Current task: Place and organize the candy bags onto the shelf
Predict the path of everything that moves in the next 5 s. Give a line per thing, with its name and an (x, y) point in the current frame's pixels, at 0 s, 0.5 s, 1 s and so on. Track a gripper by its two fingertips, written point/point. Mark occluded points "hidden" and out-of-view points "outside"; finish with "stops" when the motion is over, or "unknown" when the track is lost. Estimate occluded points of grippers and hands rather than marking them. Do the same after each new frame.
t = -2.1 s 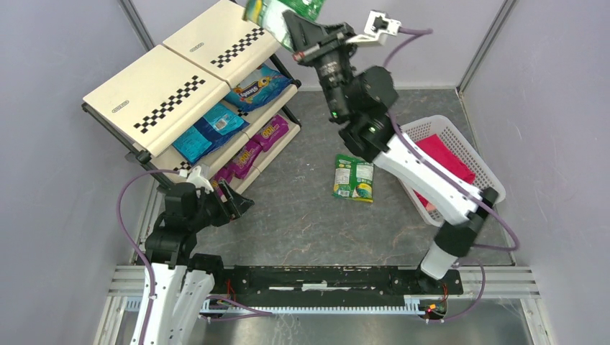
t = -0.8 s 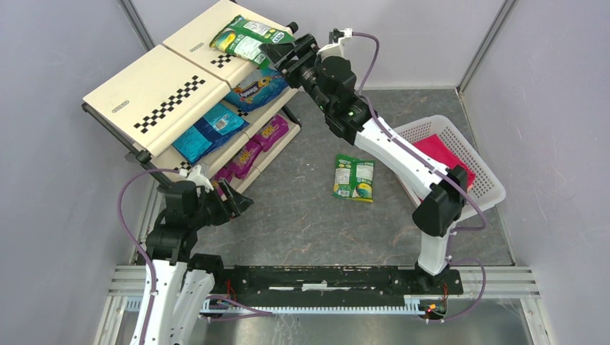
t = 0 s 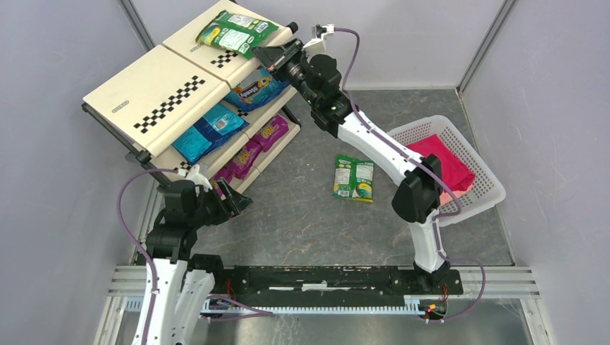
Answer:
green and yellow candy bag: (354, 178) (354, 178) (354, 178) (354, 178) (354, 178) (354, 178) (355, 174) (336, 176) (301, 186) (282, 200) (279, 207)
robot's left gripper: (235, 207)/(250, 200) (235, 207)/(250, 200) (236, 207)/(251, 200) (236, 208)/(251, 201) (236, 208)/(251, 201) (236, 208)/(251, 201) (236, 208)/(252, 201) (236, 208)/(252, 201) (255, 207)/(266, 200) (260, 207)/(269, 201) (264, 205)/(264, 205)
robot's right gripper: (253, 49)/(253, 49) (246, 48)/(246, 48) (245, 48)/(255, 52) (300, 112)/(326, 99) (342, 200)/(358, 178) (349, 212)/(353, 190) (350, 197)/(353, 187) (342, 192)/(342, 192) (304, 207)/(304, 207) (275, 207)/(275, 207) (271, 209)/(271, 209)

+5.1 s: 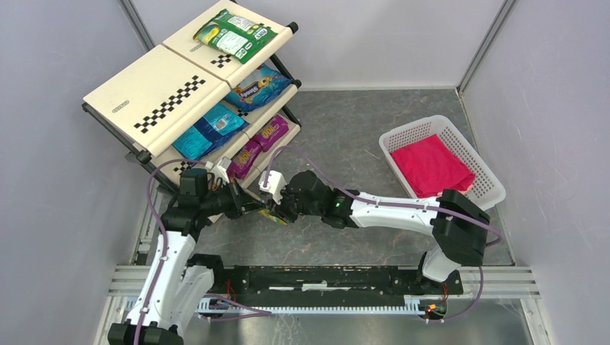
green and yellow candy bag: (278, 208) (276, 207) (280, 215) (290, 154) (266, 92) (214, 68) (193, 73) (207, 79) (196, 77) stops
robot's left gripper: (264, 205)/(264, 205) (264, 205)/(264, 205) (259, 209)/(266, 204) (240, 211)/(257, 203) stops
robot's right gripper: (269, 213)/(272, 206) (268, 215)/(272, 208) (278, 216)/(278, 216) (311, 177)/(312, 177) (276, 86)/(277, 86) (214, 67)/(214, 67) (198, 73)/(205, 81) (217, 81)/(227, 87) (199, 79)/(204, 80) (211, 88)/(237, 87) (220, 104)/(236, 103)

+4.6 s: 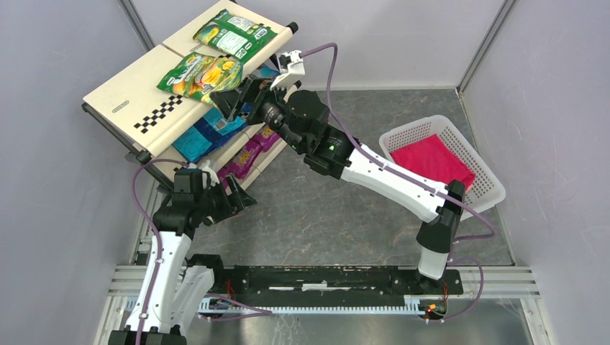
green and yellow candy bag: (201, 77) (200, 76) (196, 73) (192, 68) (193, 65) (194, 65) (194, 66) (193, 66) stops
robot's left gripper: (238, 210)/(255, 202) (238, 210)/(255, 202) (238, 210)/(255, 202) (238, 210)/(255, 202) (239, 210)/(255, 202) (239, 211)/(255, 202) (240, 210)/(257, 202) (240, 210)/(257, 202) (240, 210)/(257, 203) (258, 198)/(271, 204) (226, 146)/(246, 170)
robot's right gripper: (213, 93)/(239, 92) (219, 100)/(230, 100) (211, 97)/(211, 97) (194, 89)/(194, 89) (190, 85)/(192, 86) (193, 88)/(212, 88) (204, 87)/(220, 86) (199, 88)/(205, 87) (190, 83)/(197, 81) (260, 94)/(293, 76) (383, 118)/(421, 106)

